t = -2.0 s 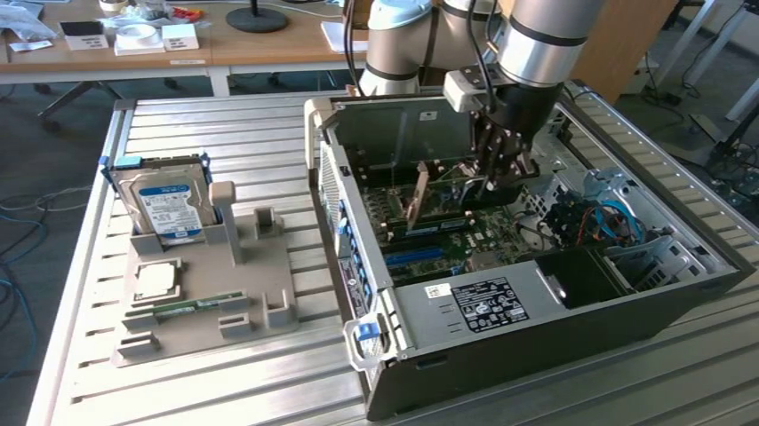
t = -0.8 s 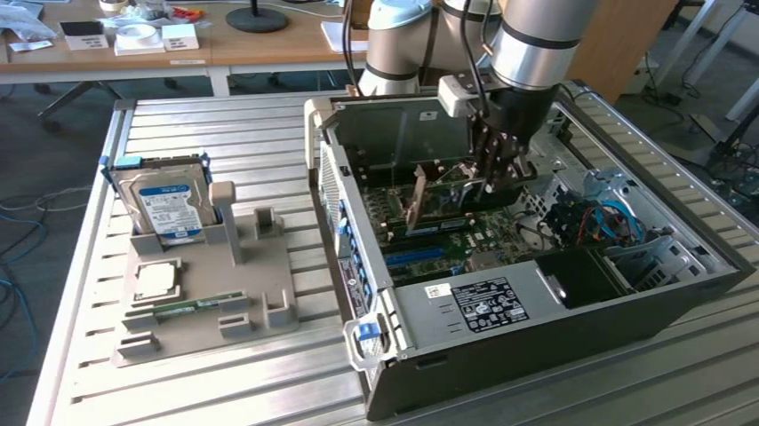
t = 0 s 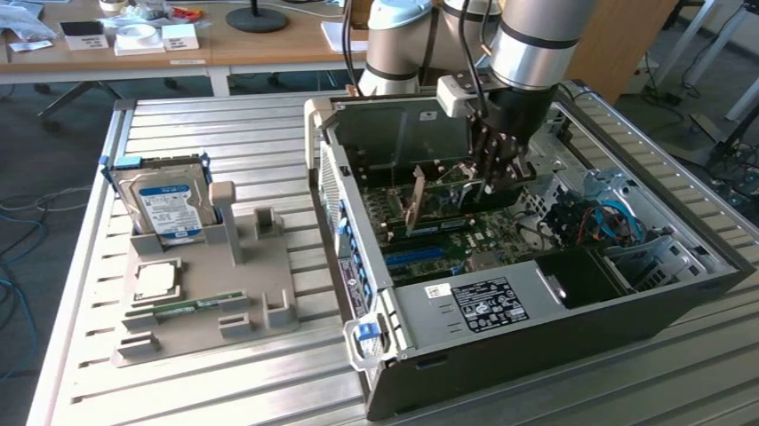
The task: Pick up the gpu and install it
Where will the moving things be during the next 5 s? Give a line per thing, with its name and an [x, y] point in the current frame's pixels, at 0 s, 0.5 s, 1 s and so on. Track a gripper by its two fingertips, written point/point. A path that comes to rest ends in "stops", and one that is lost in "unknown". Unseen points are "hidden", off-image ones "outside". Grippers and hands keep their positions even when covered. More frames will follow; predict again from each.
graphics card with metal bracket: [459, 200] [459, 200] [459, 199] [459, 199] [458, 201] [455, 203] [452, 206] [446, 209] [443, 209] stops
gripper: [478, 191]/[484, 199] [478, 191]/[484, 200] [478, 192]/[483, 200] [478, 192]/[483, 201] [477, 193]/[482, 202] [474, 196]/[480, 204] [470, 198]/[475, 207] [466, 200]/[472, 208] [462, 201]/[467, 210] stops

